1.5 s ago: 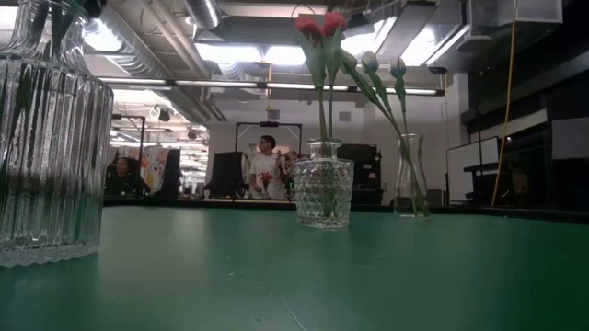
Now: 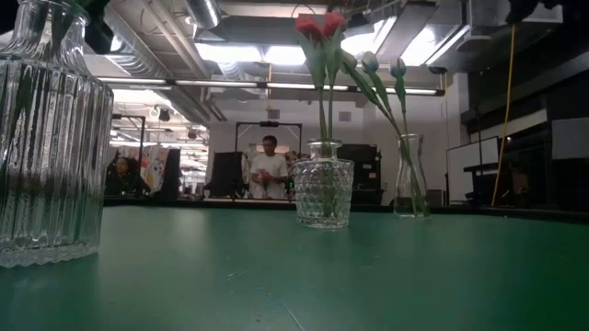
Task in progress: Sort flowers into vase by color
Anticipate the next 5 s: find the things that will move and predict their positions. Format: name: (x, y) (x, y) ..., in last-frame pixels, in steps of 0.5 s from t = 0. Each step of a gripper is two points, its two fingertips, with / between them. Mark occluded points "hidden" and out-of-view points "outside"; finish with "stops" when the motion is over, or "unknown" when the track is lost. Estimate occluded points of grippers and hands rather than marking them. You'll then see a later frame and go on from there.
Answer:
robot's left gripper: outside (139, 8)/outside (149, 65)/(141, 38) (139, 111)/(145, 93) stops
robot's right gripper: outside outside (493, 45)/(476, 55) (476, 85)/(469, 80) stops

